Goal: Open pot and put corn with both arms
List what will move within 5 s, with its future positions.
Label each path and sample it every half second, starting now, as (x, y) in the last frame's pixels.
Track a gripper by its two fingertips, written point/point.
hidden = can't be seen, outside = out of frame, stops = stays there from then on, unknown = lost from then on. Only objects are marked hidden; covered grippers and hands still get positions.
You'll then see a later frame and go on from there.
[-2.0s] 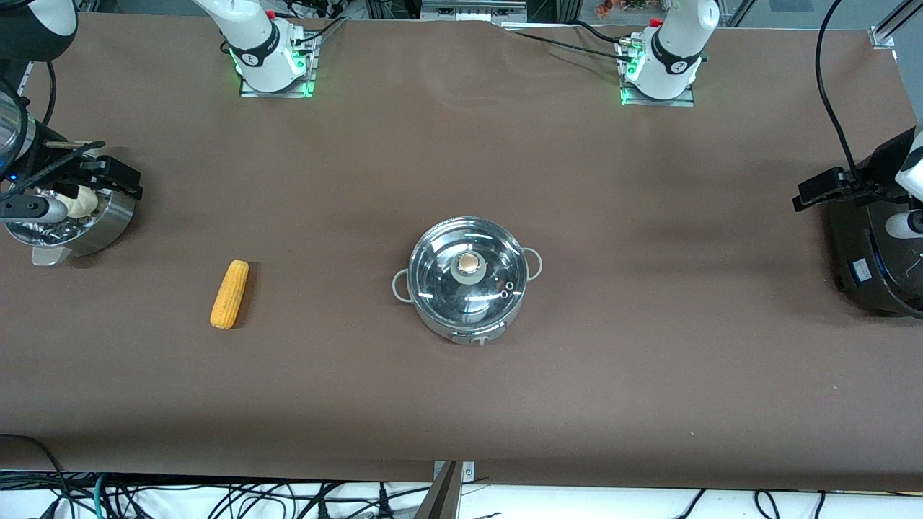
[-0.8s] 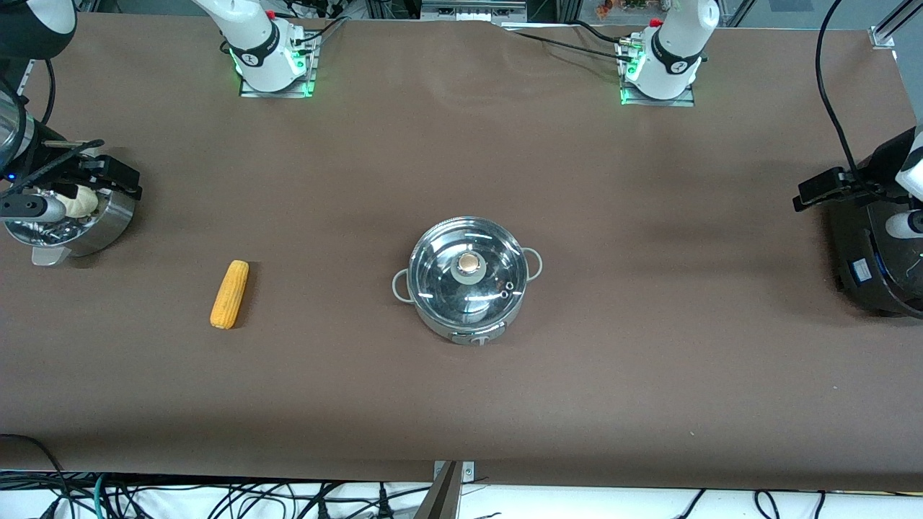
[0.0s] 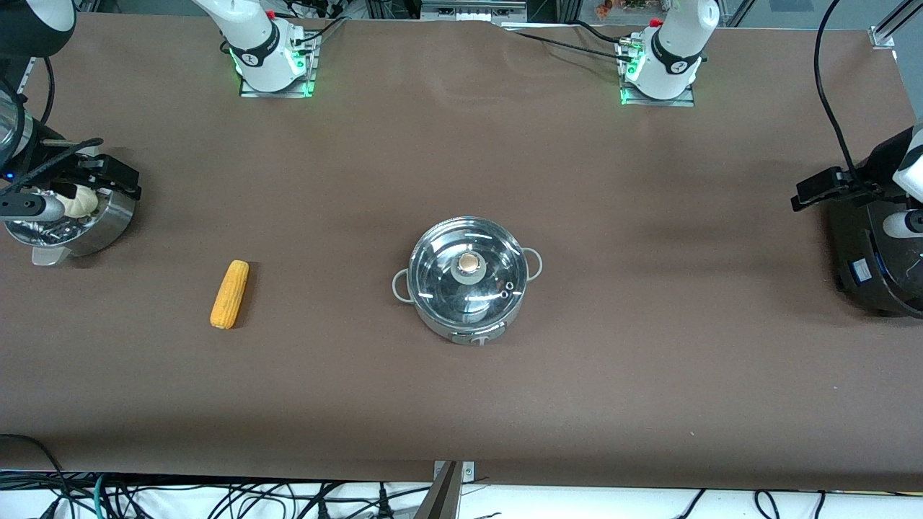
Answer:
robot's left gripper: (796, 204)/(852, 201) (788, 203)/(844, 202) (760, 221)/(812, 222) (695, 219)/(744, 217) (615, 217)/(663, 211) (604, 224)/(652, 217) (516, 211)/(564, 205) (465, 220)/(511, 214) (464, 245)/(509, 238) (460, 262)/(506, 253) (448, 266)/(490, 257)
robot's right gripper: (76, 193)/(135, 194) (76, 193)/(135, 194) (76, 193)/(135, 195) (76, 194)/(135, 195) (97, 213)/(152, 214) (127, 251)/(178, 251) (160, 276)/(205, 277) (178, 284)/(220, 285) (190, 291)/(229, 293) (197, 296)/(236, 298) (203, 295)/(240, 296)

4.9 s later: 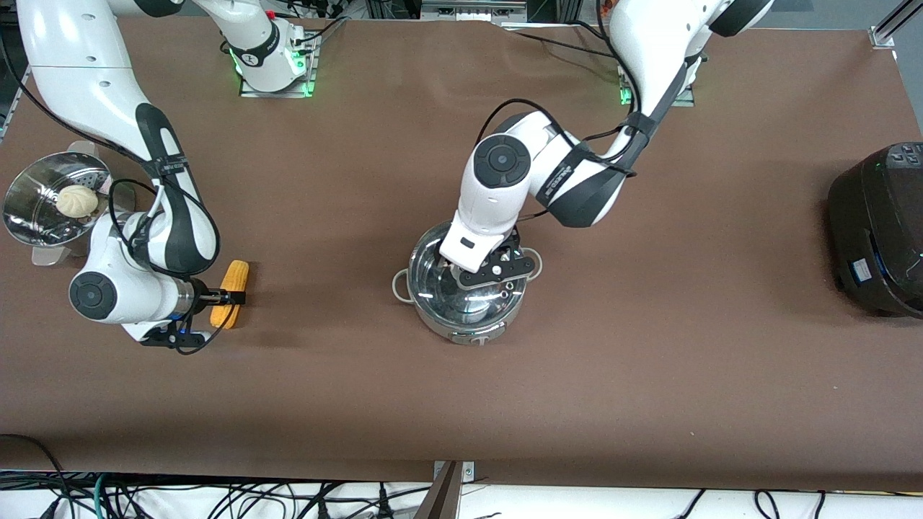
yellow corn cob: (229, 294) (229, 294) (229, 294) (228, 295) (221, 291) (215, 278) (253, 265) (291, 252) (337, 243) (405, 246) (459, 250)
glass pot lid with knob: (467, 271) (467, 271) (467, 271) (467, 271) (467, 271) (476, 273) (520, 280) (564, 287) (611, 289) (667, 275) (705, 265)
robot's left gripper: (451, 265)/(494, 256) (445, 265)/(486, 256) (451, 266)/(483, 259) (453, 266)/(483, 260) (455, 266)/(477, 261) (458, 265)/(480, 259) (466, 252)/(489, 247) (513, 276)/(537, 270) (615, 287)/(641, 284) (708, 268)/(734, 268) (697, 253)/(719, 254)
robot's right gripper: (201, 295)/(239, 297) (207, 295)/(244, 296) (216, 296)/(242, 297) (221, 299)/(238, 299) (214, 293)/(228, 293) (199, 283)/(213, 283) (189, 280)/(204, 280) (243, 261)/(256, 261) (332, 245)/(346, 243) (411, 243)/(425, 242) (453, 256)/(466, 256)

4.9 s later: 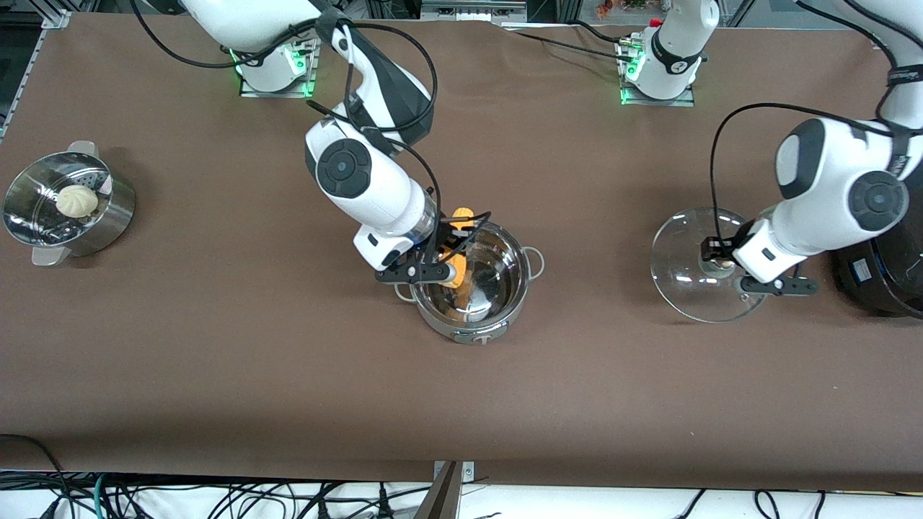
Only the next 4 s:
yellow corn cob: (456, 248) (467, 256) (470, 276) (469, 286) stops
glass pot lid with knob: (710, 265) (691, 263) (681, 265) stops
robot's left gripper: (706, 256)/(730, 257) (683, 252)/(704, 252) (678, 256)/(697, 257) (689, 262)/(728, 263) (769, 224)/(823, 223) (787, 222)/(844, 221) (767, 216)/(825, 216) (777, 210)/(836, 210) (783, 204)/(844, 203)
robot's right gripper: (448, 252)/(461, 252) (465, 260)/(477, 260) (454, 265)/(481, 264) (412, 270)/(456, 267) (269, 260)/(322, 256) (158, 244)/(215, 246) (82, 212)/(136, 217) (71, 170)/(125, 180) (68, 178)/(123, 182)

